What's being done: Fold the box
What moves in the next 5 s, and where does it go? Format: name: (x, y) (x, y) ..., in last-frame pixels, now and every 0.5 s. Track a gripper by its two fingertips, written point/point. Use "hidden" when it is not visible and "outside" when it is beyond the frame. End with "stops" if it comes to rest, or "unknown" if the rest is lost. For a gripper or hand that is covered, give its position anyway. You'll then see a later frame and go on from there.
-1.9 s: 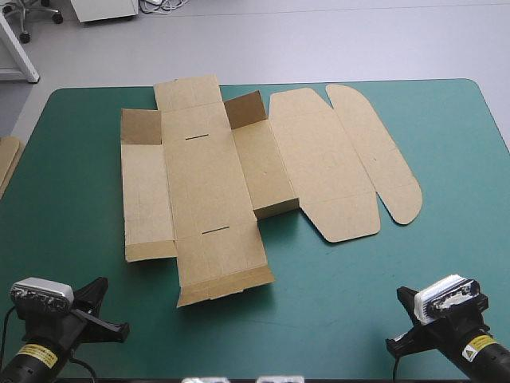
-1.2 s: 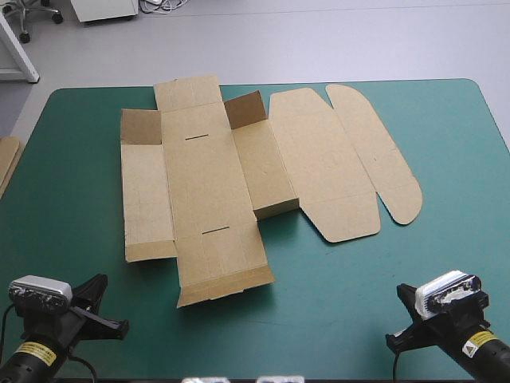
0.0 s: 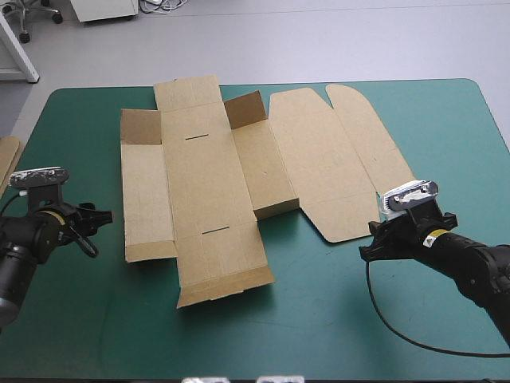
brown cardboard box: (260, 182) (260, 182) (260, 182) (260, 182) (262, 181) (263, 184) (267, 193) (283, 210) (256, 223) (245, 227) (270, 233)
left gripper: (86, 214)/(103, 225) (100, 212)/(110, 220) (119, 227)/(132, 214) (141, 226)/(154, 217) (150, 220)/(155, 215) (149, 195)/(152, 191) (154, 176)/(158, 173) (177, 170)/(181, 170) (173, 151)/(175, 156) (173, 146)/(174, 152) (203, 149)/(203, 154)
right gripper: (370, 226)/(374, 223) (368, 215)/(372, 212) (367, 212)/(371, 209) (367, 211)/(371, 209) (367, 211)/(371, 208) (368, 206)/(372, 203) (369, 201)/(373, 198) (372, 198)/(376, 195) (381, 186)/(385, 183) (387, 171)/(391, 168) (408, 174)/(414, 171)

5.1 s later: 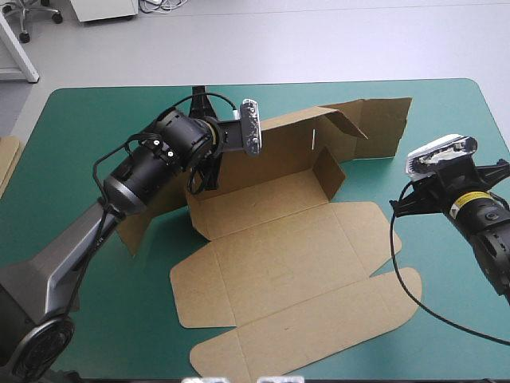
brown cardboard box: (275, 235) (288, 234) (297, 243) (298, 246) (298, 246) (298, 247) (298, 247) (299, 247) (299, 247) (299, 247) (295, 249)
left gripper: (209, 149)/(210, 155) (225, 152)/(226, 157) (232, 158)/(234, 163) (234, 160)/(236, 165) stops
right gripper: (413, 175)/(418, 172) (424, 173)/(429, 171) (436, 147)/(442, 145) (415, 79)/(420, 77) (395, 96)/(399, 95) (390, 121)/(394, 121) (387, 127)/(391, 127) (391, 127)/(395, 126) (397, 129)/(400, 129) (402, 132)/(406, 132) (397, 152)/(400, 155)

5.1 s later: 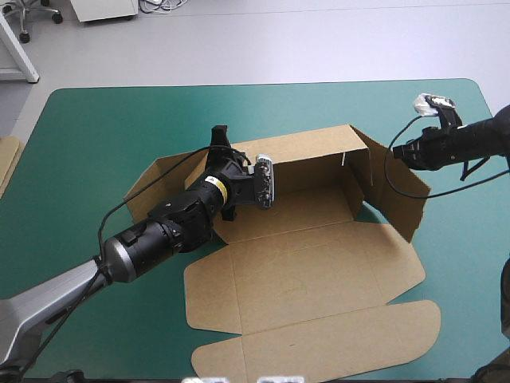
left gripper: (235, 161)/(237, 166) (234, 160)/(236, 165) (235, 160)/(236, 165) (235, 160)/(237, 165) (236, 160)/(237, 165) (236, 160)/(237, 165) (236, 160)/(237, 165) (236, 160)/(237, 165) (240, 160)/(242, 165) (241, 160)/(243, 164) (257, 164)/(259, 178)
right gripper: (396, 155)/(399, 158) (382, 190)/(384, 195) (380, 198)/(385, 197) (378, 204)/(387, 198) (376, 211)/(389, 199) (363, 204)/(380, 189) (350, 197)/(371, 178) (337, 187)/(364, 174) (344, 173)/(369, 168) (353, 166)/(366, 164) (353, 166)/(363, 164)

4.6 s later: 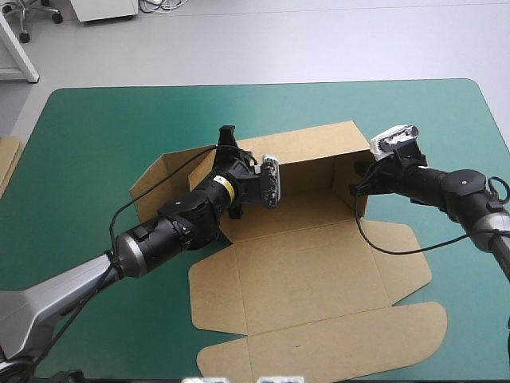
brown cardboard box: (293, 251) (298, 254) (303, 257) (304, 258) (304, 258) (304, 258) (304, 258) (302, 243) stops
left gripper: (241, 160)/(243, 164) (260, 164)/(262, 181) (278, 169)/(282, 198) (235, 170)/(253, 193) (125, 127)/(138, 147) (58, 133)/(62, 141) (67, 163)/(72, 167) (68, 166)/(74, 170) (73, 167)/(78, 171) (80, 166)/(85, 170) (88, 166)/(93, 170)
right gripper: (355, 165)/(365, 164) (353, 166)/(362, 164) (352, 167)/(360, 164) (351, 167)/(359, 164) (352, 167)/(360, 164) (354, 168)/(362, 164) (357, 168)/(365, 166) (359, 147)/(367, 144) (351, 144)/(361, 142) (349, 156)/(368, 153) (349, 172)/(366, 169)

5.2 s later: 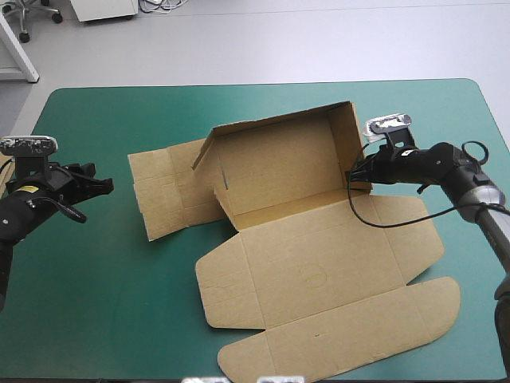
brown cardboard box: (300, 241) (312, 237) (314, 237) (316, 237) (316, 237) (317, 238) (317, 235) (317, 210) (318, 172) (317, 165) (316, 166)
left gripper: (90, 167)/(95, 171) (98, 167)/(102, 172) (99, 167)/(103, 172) (100, 168)/(104, 173) (100, 168)/(104, 173) (103, 169)/(107, 174) (106, 169)/(110, 174) (105, 167)/(109, 172) (102, 163)/(106, 168) (131, 159)/(134, 164) (170, 155)/(172, 160)
right gripper: (350, 172)/(364, 168) (362, 156)/(378, 153) (352, 151)/(365, 148) (341, 146)/(350, 143) (339, 154)/(348, 151) (345, 154)/(359, 150) (351, 148)/(362, 144) (362, 123)/(370, 121) (380, 87)/(387, 85) (383, 79)/(390, 77) (383, 79)/(390, 77)

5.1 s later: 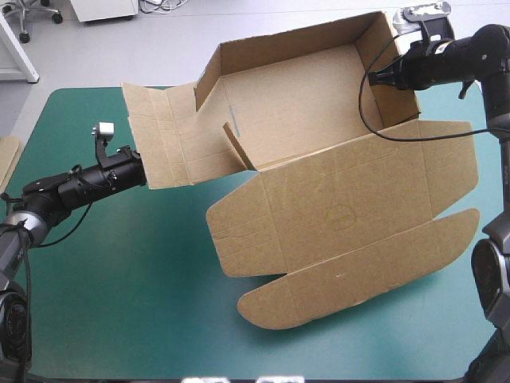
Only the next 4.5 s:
brown cardboard box: (316, 166) (327, 167) (339, 167) (341, 168) (342, 168) (333, 173) (323, 178) (303, 187) (275, 198) (263, 210)
left gripper: (177, 155)/(178, 159) (201, 138)/(202, 143) (225, 122)/(226, 127) (238, 109)/(239, 114) (253, 106)/(254, 111) (251, 110)/(251, 116) (245, 115)/(245, 121) (224, 127)/(226, 132) (204, 131)/(209, 134) (201, 135)/(208, 137)
right gripper: (382, 79)/(390, 77) (384, 79)/(391, 76) (385, 78)/(392, 76) (384, 78)/(391, 76) (384, 79)/(391, 76) (378, 85)/(385, 83) (370, 92)/(377, 90) (351, 104)/(358, 102) (331, 120)/(338, 118) (321, 136)/(328, 134)

